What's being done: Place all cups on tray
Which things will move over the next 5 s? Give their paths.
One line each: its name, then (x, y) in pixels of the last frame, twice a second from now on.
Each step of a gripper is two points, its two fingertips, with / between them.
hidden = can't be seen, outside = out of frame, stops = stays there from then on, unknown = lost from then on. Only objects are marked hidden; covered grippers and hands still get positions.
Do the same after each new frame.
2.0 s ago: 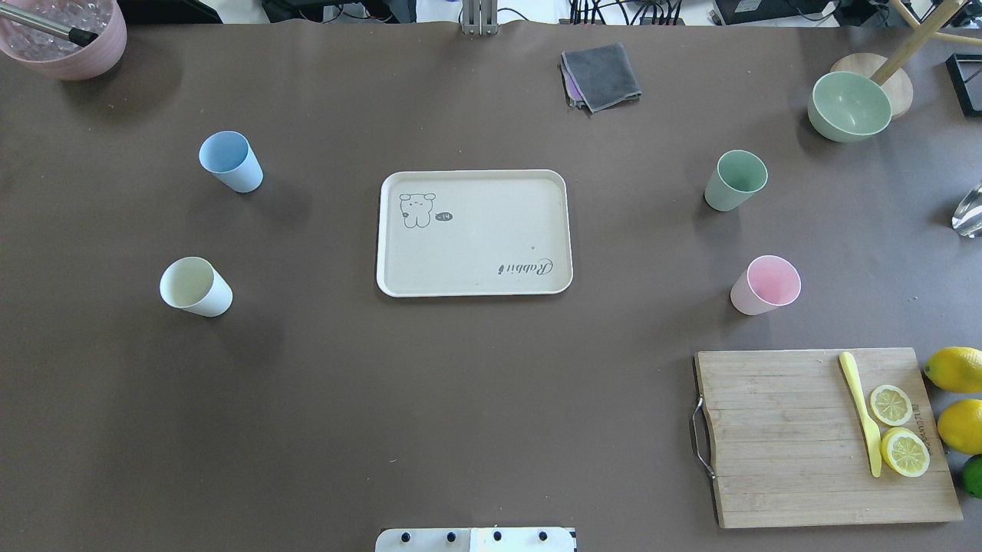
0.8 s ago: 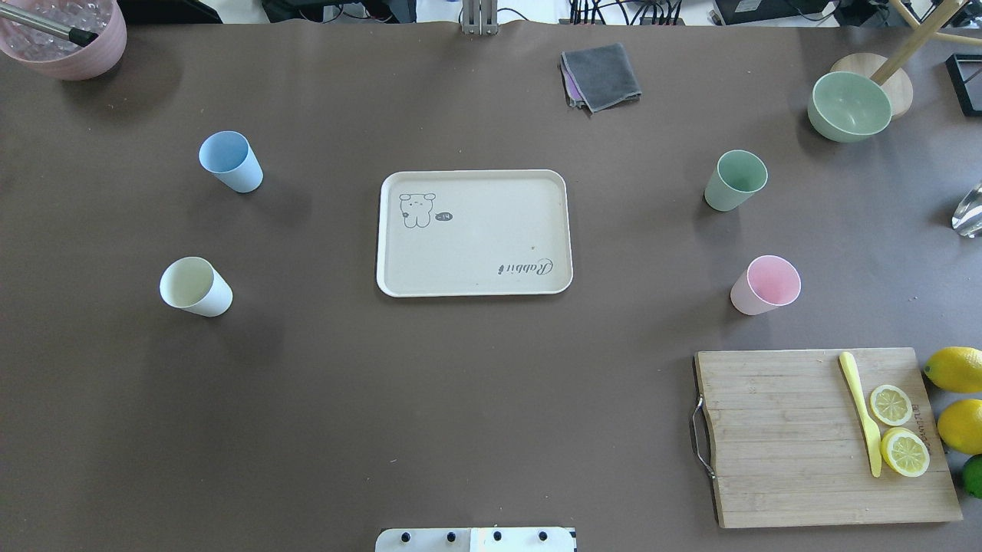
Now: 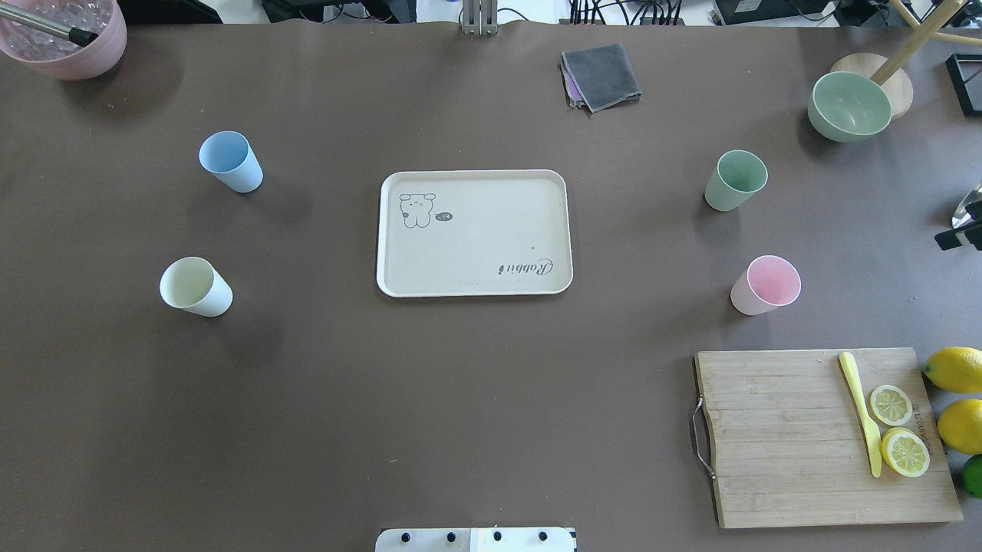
pink cup: (766, 285) (766, 285) (766, 285) (764, 284) (756, 280) (704, 266) (612, 244) (543, 231) (537, 238) stops
pale yellow cup: (196, 287) (196, 287) (196, 287) (196, 287) (196, 287) (196, 287) (196, 287) (196, 287) (197, 286) (203, 284) (218, 276)
robot's left gripper: outside outside outside outside outside outside (18, 215)/(81, 212) (80, 236)/(140, 231) (125, 269)/(184, 267) (146, 282)/(188, 280) (191, 277)/(193, 276)
robot's right gripper: (936, 242)/(967, 213) (842, 240)/(879, 218) (790, 262)/(829, 243) (770, 279)/(809, 262) (775, 278)/(783, 274) (724, 244)/(725, 244) (608, 223)/(610, 222) (561, 231)/(563, 230) (543, 226)/(571, 222) (543, 209)/(596, 203) (587, 187)/(639, 184)

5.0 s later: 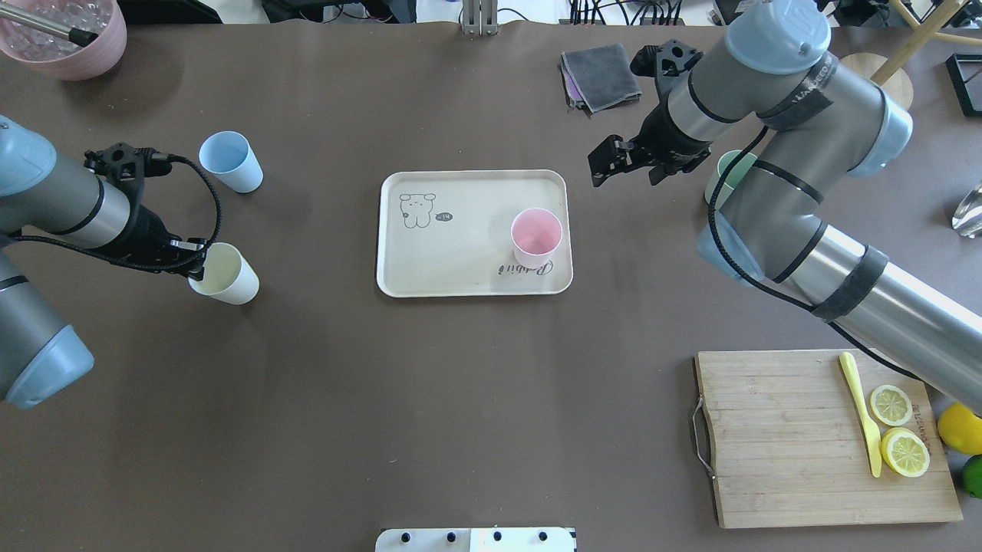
pale yellow cup: (224, 273) (306, 239) (378, 229) (403, 235) stops
green cup: (735, 179) (735, 179) (735, 179) (735, 179) (732, 178) (698, 157) (641, 162) (577, 181) (540, 192) stops
blue cup: (230, 161) (230, 161) hidden hidden (230, 161) (230, 161) (230, 161) (230, 161) (255, 161) (312, 161) (369, 161)
robot's left gripper: (198, 273)/(200, 273) (289, 227)/(291, 227) (361, 224)/(363, 224) (380, 236)/(385, 235) (294, 187)/(350, 179) (148, 131)/(208, 134) (130, 133)/(189, 137) (159, 148)/(213, 151) (196, 167)/(219, 168) (235, 143)/(237, 143) (342, 159)/(343, 159)
robot's right gripper: (596, 183)/(648, 181) (698, 151)/(750, 147) (753, 163)/(803, 155) (753, 179)/(798, 172) (750, 175)/(761, 174) (728, 161)/(729, 160) (637, 151)/(639, 150) (577, 185)/(578, 185) (555, 195)/(564, 195) (574, 166)/(618, 163) (636, 164)/(688, 160)

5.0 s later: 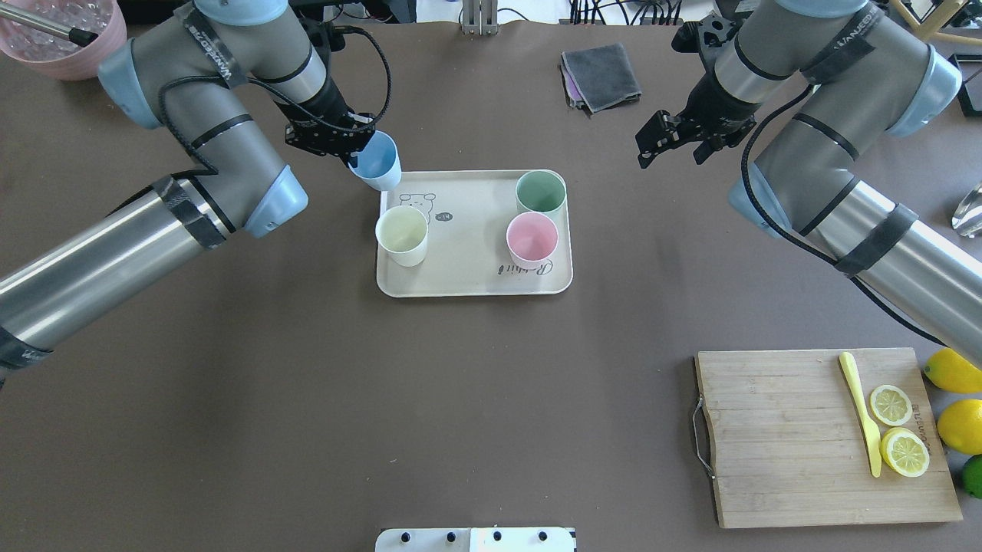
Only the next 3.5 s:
blue cup: (374, 161) (403, 176) stops
robot's left gripper: (348, 162)/(350, 161) (369, 172)/(392, 169) (265, 146)/(319, 143) (98, 133)/(152, 143) outside/(38, 161) outside/(2, 177) outside outside
robot's right gripper: (640, 165)/(692, 160) (662, 170)/(712, 163) (688, 159)/(738, 152) (790, 139)/(840, 127) (870, 142)/(922, 126) (883, 164)/(935, 151) (890, 170)/(943, 157) (899, 174)/(953, 161)

